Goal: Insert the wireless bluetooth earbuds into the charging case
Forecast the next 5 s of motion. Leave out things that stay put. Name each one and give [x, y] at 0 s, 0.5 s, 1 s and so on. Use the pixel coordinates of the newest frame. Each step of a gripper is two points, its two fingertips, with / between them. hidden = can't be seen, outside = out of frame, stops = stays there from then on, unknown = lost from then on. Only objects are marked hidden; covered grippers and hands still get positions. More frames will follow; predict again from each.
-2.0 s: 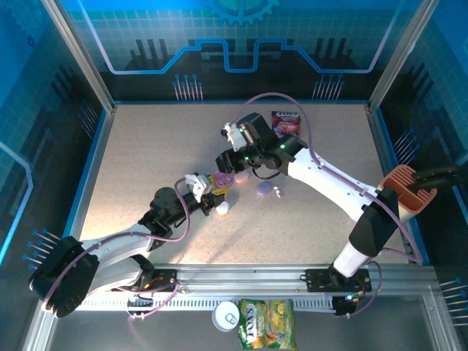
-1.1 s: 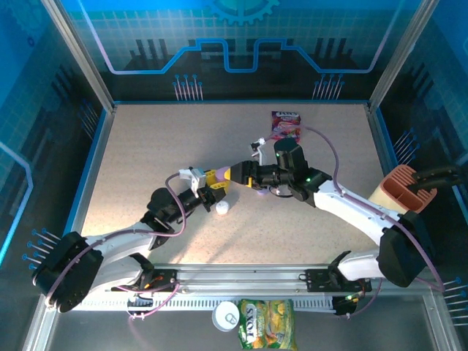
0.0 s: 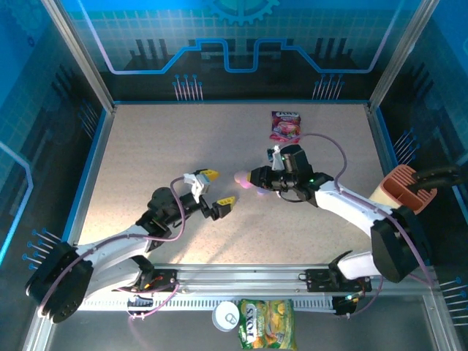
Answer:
pink charging case: [247, 181] [246, 197] stops
white charging case: hidden hidden [222, 208] hidden hidden hidden hidden hidden [231, 181] [234, 181] hidden
robot's left gripper: [220, 175]/[234, 197] [213, 181]/[229, 201] [202, 183]/[223, 194] [213, 188]/[230, 203] [220, 199]/[229, 217] [218, 202]/[226, 217] [219, 204]/[224, 214] [217, 187]/[228, 191] [226, 186]/[232, 180] [233, 184]/[236, 176] [234, 183]/[237, 175]
robot's right gripper: [250, 178]/[254, 179] [244, 195]/[250, 196] [244, 187]/[258, 187] [256, 189]/[270, 189] [263, 190]/[277, 191] [265, 190]/[279, 192] [265, 190]/[278, 192] [262, 187]/[275, 186] [246, 190]/[258, 180] [235, 187]/[245, 177] [232, 180]/[234, 177]

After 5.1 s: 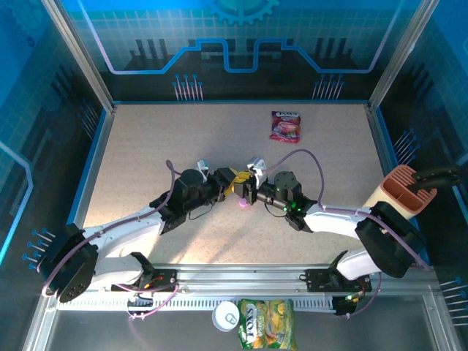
white charging case: hidden [251, 177] [260, 186] [253, 198] [252, 202] [252, 202] [252, 205] [245, 209] [241, 209] stops
robot's left gripper: [233, 183]/[237, 175] [226, 173]/[240, 172] [242, 186]/[247, 208] [252, 201]/[251, 216] [254, 205]/[254, 212] [254, 205]/[254, 210] [252, 209]/[251, 214] [243, 214]/[243, 218] [240, 211]/[241, 216] stops
robot's right gripper: [232, 180]/[234, 177] [249, 179]/[252, 176] [261, 190]/[263, 186] [256, 201]/[256, 197] [254, 206]/[254, 202] [255, 203]/[258, 189] [258, 192]/[264, 180] [269, 174]/[279, 169] [277, 189]/[284, 189] [276, 188]/[282, 188] [280, 192]/[285, 192]

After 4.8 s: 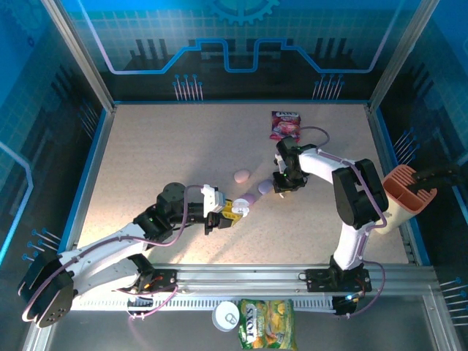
white charging case: [241, 208] [241, 208] [240, 208] [240, 208] [240, 206] [243, 196] [247, 189] stops
robot's left gripper: [240, 211]/[241, 215] [240, 211]/[241, 216] [240, 211]/[241, 216] [240, 211]/[241, 216] [239, 209]/[240, 213] [243, 200]/[244, 204] [248, 193]/[249, 197] stops
robot's right gripper: [279, 192]/[284, 191] [279, 191]/[286, 189] [280, 192]/[286, 190] [280, 193]/[284, 191] [276, 189]/[280, 188] [268, 171]/[271, 170] [255, 171]/[257, 169] [243, 179]/[245, 177] stops

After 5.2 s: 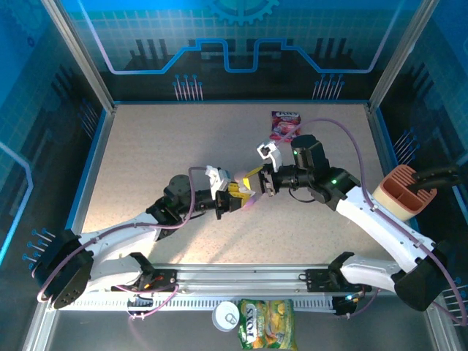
white charging case: [246, 187] [246, 185] [246, 182] [245, 177] [243, 174] stops
robot's left gripper: [247, 191]/[249, 195] [247, 189]/[249, 193] [248, 187]/[250, 190] [247, 182]/[249, 185] [246, 178]/[248, 181] [245, 176]/[247, 180] [244, 176]/[247, 179] [243, 175]/[245, 178] [242, 180]/[244, 184] stops
robot's right gripper: [245, 181]/[247, 178] [245, 180]/[247, 178] [246, 176]/[249, 173] [245, 168]/[248, 166] [242, 166]/[245, 164] [242, 168]/[244, 166] [242, 167]/[245, 166] [243, 168]/[246, 166] [240, 174]/[243, 172] [239, 176]/[243, 172] [242, 175]/[249, 170]

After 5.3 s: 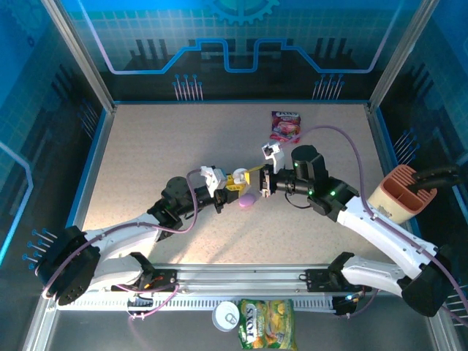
white charging case: [241, 176] [241, 177] [241, 178] [233, 178] stops
lavender charging case: [265, 186] hidden hidden [265, 186] [265, 186] [265, 186] [267, 188] [271, 193] [272, 195] stops
white earbud: [242, 175] [241, 177] [241, 179] [234, 180] stops
robot's left gripper: [242, 181]/[244, 185] [242, 182]/[245, 186] [243, 183]/[245, 187] [233, 183]/[235, 186] [232, 184]/[234, 188] stops
robot's right gripper: [246, 175]/[247, 174] [245, 176]/[245, 176] [242, 179]/[245, 177] [263, 173]/[272, 170] [279, 187]/[288, 188] [273, 177]/[284, 176] [268, 178]/[280, 176] [269, 179]/[280, 177] [269, 182]/[280, 179] [278, 184]/[289, 182] [292, 187]/[303, 185]

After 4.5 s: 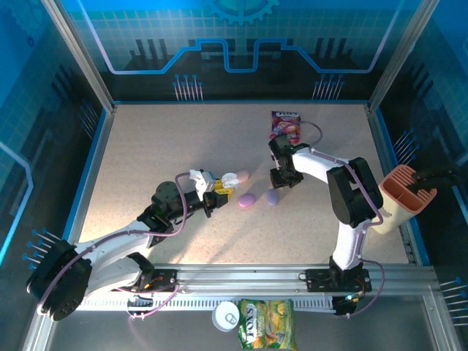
white earbud: hidden hidden [290, 194] [290, 194] [290, 194] [290, 194] [291, 195] [291, 193] hidden hidden [241, 181]
robot's right gripper: [279, 184]/[289, 182] [292, 187]/[303, 186] [289, 185]/[301, 183] [285, 192]/[296, 187] [286, 194]/[293, 191] [286, 195]/[292, 192] [287, 196]/[292, 193] [288, 194]/[292, 193] [284, 177]/[287, 176] [265, 181]/[269, 178] [241, 177]/[244, 174]

